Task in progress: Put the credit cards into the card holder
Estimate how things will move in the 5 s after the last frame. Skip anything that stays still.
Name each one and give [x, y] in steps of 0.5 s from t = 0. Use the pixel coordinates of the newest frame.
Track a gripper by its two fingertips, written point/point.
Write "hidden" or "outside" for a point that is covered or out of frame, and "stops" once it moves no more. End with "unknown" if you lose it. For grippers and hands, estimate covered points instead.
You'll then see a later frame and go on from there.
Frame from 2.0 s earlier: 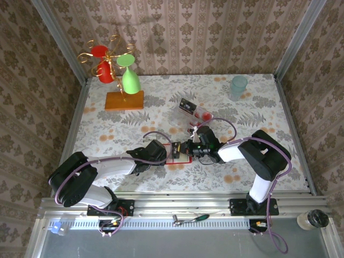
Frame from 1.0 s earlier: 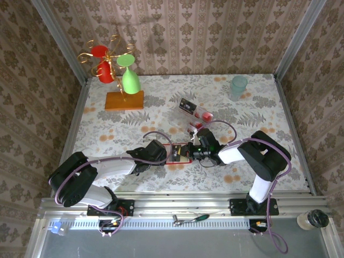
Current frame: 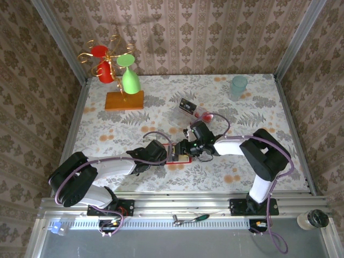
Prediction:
black credit card: [174, 153] [173, 153] [169, 153] [169, 153] [169, 153] [167, 154] [167, 154] [167, 154] [167, 154] [167, 154] hidden
robot's left gripper: [143, 153]/[161, 154] [140, 154]/[158, 155] [140, 154]/[158, 155] [139, 153]/[158, 153] [137, 154]/[156, 155] [137, 155]/[156, 155] [135, 154]/[153, 153] [134, 155]/[152, 154] [134, 155]/[152, 155] [142, 146]/[161, 146] [153, 149]/[172, 151]
robot's right gripper: [174, 151]/[179, 153] [176, 150]/[178, 150] [170, 154]/[171, 154] [173, 147]/[174, 147] [175, 149]/[176, 149] [172, 152]/[172, 152] [172, 150]/[172, 150] [172, 149]/[172, 149] [172, 150]/[172, 150] [182, 140]/[182, 140] [183, 144]/[184, 144]

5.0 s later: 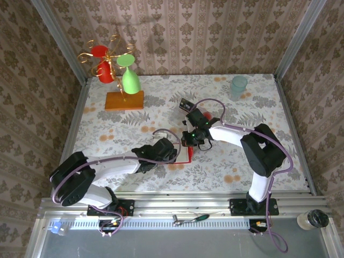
robot's left gripper: [153, 149]/[172, 151] [155, 148]/[173, 151] [155, 150]/[174, 153] [155, 151]/[172, 154] [156, 152]/[172, 155] [156, 152]/[172, 155] [156, 152]/[171, 155] [156, 152]/[171, 155] [152, 147]/[171, 149] [135, 147]/[154, 147] [134, 147]/[153, 146]
robot's right gripper: [183, 144]/[184, 144] [182, 147]/[182, 147] [179, 147]/[179, 147] [178, 146]/[179, 146] [177, 146]/[184, 146] [176, 146]/[184, 147] [177, 146]/[186, 148] [175, 147]/[183, 148] [170, 145]/[178, 147] [156, 145]/[165, 146] [156, 143]/[164, 145]

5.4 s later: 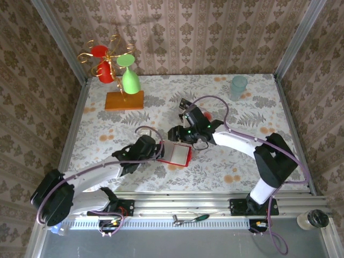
red and white credit card: hidden [196, 129] [196, 129] [196, 129] [196, 129] [196, 130] [196, 131] [196, 132] [191, 135] [178, 145] [172, 148]
robot's left gripper: [141, 146]/[160, 146] [151, 140]/[170, 144] [146, 147]/[165, 151] [145, 149]/[163, 153] [145, 150]/[163, 153] [144, 150]/[162, 153] [144, 150]/[162, 153] stops
robot's right gripper: [169, 137]/[178, 139] [187, 151]/[197, 151] [194, 151]/[194, 151] [196, 149]/[199, 149] [191, 127]/[198, 126] [193, 128]/[199, 126] [195, 131]/[199, 129] [196, 130]/[196, 129] [190, 126]/[190, 126] [179, 144]/[179, 144] [175, 147]/[176, 147]

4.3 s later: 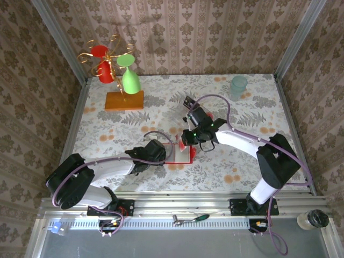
red and white credit card: [181, 142] [173, 148] [171, 149] [171, 149] [177, 148] [179, 146] stops
robot's right gripper: [183, 140]/[184, 140] [175, 145]/[176, 145] [175, 147]/[175, 147] [174, 147]/[175, 147] [181, 140]/[181, 140] [182, 143]/[183, 143] [181, 145]/[182, 145] [181, 146]/[181, 146] [182, 147]/[182, 147] stops

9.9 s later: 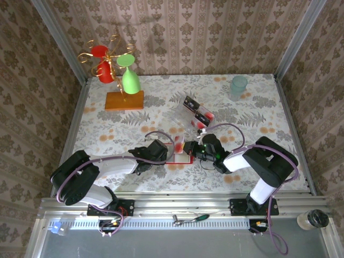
red and white credit card: [179, 145] [179, 147] [178, 148] [178, 151] [178, 152] [179, 153] [179, 153] [180, 154] [178, 154] [176, 153] [175, 153]
robot's right gripper: [183, 145]/[183, 145] [183, 147]/[183, 147] [183, 149]/[183, 149] [182, 151]/[182, 152] [183, 153]/[183, 153] [183, 155]/[184, 155] [183, 155]/[183, 155] [184, 156]/[184, 156] [182, 155]/[183, 156] [179, 155]/[180, 155] [181, 152]/[184, 152]

